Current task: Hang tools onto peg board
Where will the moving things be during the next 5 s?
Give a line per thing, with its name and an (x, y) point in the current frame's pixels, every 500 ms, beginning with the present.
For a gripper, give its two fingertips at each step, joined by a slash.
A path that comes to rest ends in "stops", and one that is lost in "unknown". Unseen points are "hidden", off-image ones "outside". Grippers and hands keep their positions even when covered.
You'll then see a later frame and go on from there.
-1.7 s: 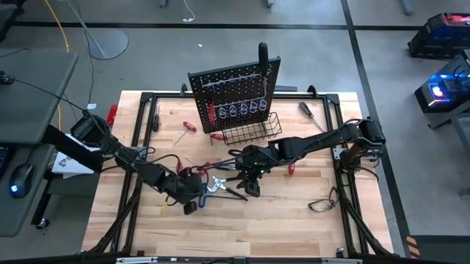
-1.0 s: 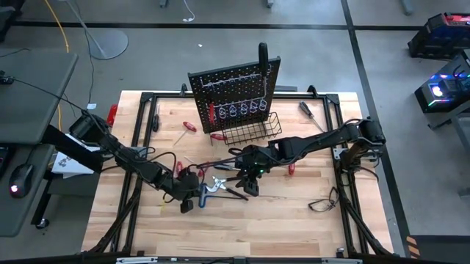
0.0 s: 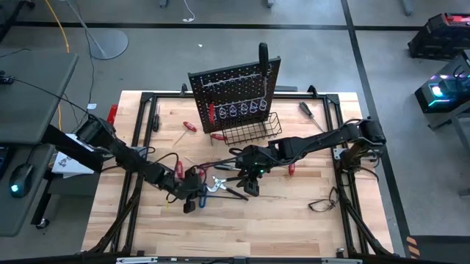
blue T-handle hex key: (213, 196) (210, 197) (209, 197) (209, 197) (213, 199) (215, 200) (219, 200) (223, 201) stops
robot's left gripper: (202, 194)/(202, 194) (201, 195)/(201, 195) (195, 204)/(195, 204) (196, 204)/(196, 204) (198, 205)/(198, 205) (200, 205)/(200, 205) (200, 205)/(200, 205) (199, 206)/(199, 206) (195, 185)/(195, 185) (201, 194)/(201, 194) (209, 200)/(209, 200)
robot's right gripper: (237, 185)/(238, 177) (237, 190)/(237, 182) (236, 190)/(236, 181) (235, 189)/(236, 181) (237, 195)/(237, 187) (237, 206)/(236, 198) (239, 204)/(239, 201) (241, 205)/(241, 205) (242, 193)/(242, 193) (244, 197)/(244, 197) (249, 201)/(249, 199)

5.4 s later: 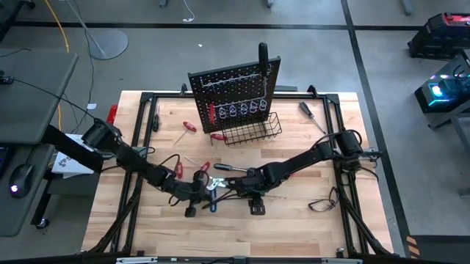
blue T-handle hex key: (223, 199) (225, 201) (227, 202) (228, 202) (230, 202) (230, 204) (230, 204) (230, 203) (232, 206) (234, 210) (236, 215)
robot's left gripper: (212, 200)/(212, 200) (212, 203)/(212, 203) (214, 205)/(214, 205) (215, 204)/(215, 204) (212, 196)/(212, 196) (213, 191)/(213, 191) (216, 209)/(216, 209) (219, 208)/(219, 208) (220, 210)/(220, 210) stops
robot's right gripper: (249, 204)/(249, 194) (251, 204)/(251, 195) (257, 203)/(257, 198) (258, 202)/(258, 202) (258, 199)/(258, 199) (256, 195)/(256, 195) (251, 199)/(251, 199) (248, 203)/(248, 203) (249, 206)/(249, 206) (255, 206)/(255, 206) (256, 202)/(256, 202)

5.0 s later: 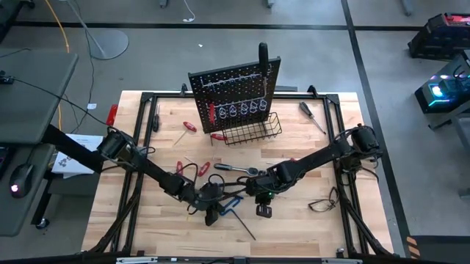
robot's left gripper: (219, 212)/(219, 212) (222, 204)/(222, 204) (223, 200)/(223, 200) (221, 202)/(221, 202) (216, 220)/(216, 220) (218, 218)/(218, 218) (226, 204)/(226, 204) (226, 204)/(226, 204) (228, 205)/(228, 205) stops
robot's right gripper: (256, 202)/(256, 202) (252, 207)/(252, 207) (235, 226)/(235, 226) (240, 232)/(240, 232) (245, 230)/(245, 230) (252, 220)/(252, 220) (258, 223)/(258, 223) (267, 221)/(267, 221) (275, 205)/(275, 205) (269, 213)/(269, 213) (269, 221)/(270, 214)

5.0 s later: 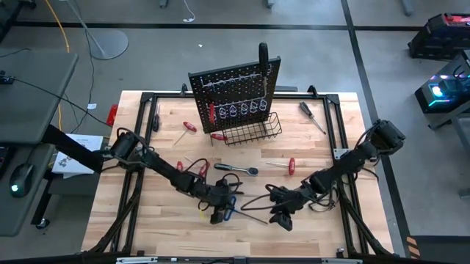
robot's left gripper: (229, 208)/(229, 208) (231, 202)/(231, 202) (228, 206)/(228, 206) (230, 207)/(230, 207) (232, 207)/(232, 207) (233, 207)/(233, 207) (235, 194)/(235, 194) (226, 177)/(226, 177) (220, 185)/(220, 186) (229, 212)/(229, 212) (235, 214)/(235, 214)
robot's right gripper: (269, 221)/(270, 214) (270, 220)/(270, 211) (270, 220)/(270, 212) (270, 221)/(269, 212) (264, 219)/(264, 209) (267, 214)/(267, 214) (268, 217)/(268, 217) (265, 213)/(265, 213) (264, 210)/(264, 210) (268, 222)/(268, 222) (270, 228)/(270, 228)

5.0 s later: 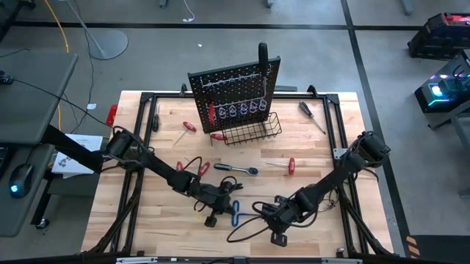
robot's right gripper: (270, 228)/(270, 228) (269, 229)/(269, 229) (269, 227)/(269, 227) (268, 229)/(268, 229) (268, 229)/(268, 229) (269, 228)/(269, 228) (271, 217)/(272, 215) (274, 213)/(276, 204) (265, 214)/(265, 205) (262, 215)/(262, 208) (260, 210)/(261, 210)

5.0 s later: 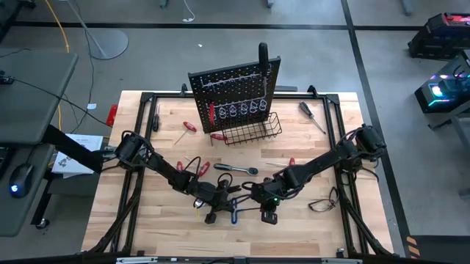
blue T-handle hex key: (244, 210) (263, 204) (252, 139) (252, 83) (248, 75) (241, 78) (237, 81) (234, 84) (221, 93) (209, 99) (210, 94)
robot's left gripper: (230, 209)/(230, 209) (219, 196)/(219, 196) (217, 142)/(218, 148) (228, 103)/(233, 115) (227, 75)/(231, 86) (228, 74)/(231, 85) (227, 69)/(230, 79) (228, 73)/(229, 74) (212, 75)/(212, 75) (211, 87)/(212, 87) (215, 79)/(215, 80)
robot's right gripper: (260, 210)/(261, 210) (279, 204)/(279, 203) (268, 154)/(268, 154) (270, 101)/(270, 101) (268, 99)/(268, 99) (259, 105)/(259, 105) (254, 110)/(254, 110) (254, 109)/(254, 109) (261, 117)/(269, 105) (266, 108)/(277, 98) (267, 101)/(278, 93)

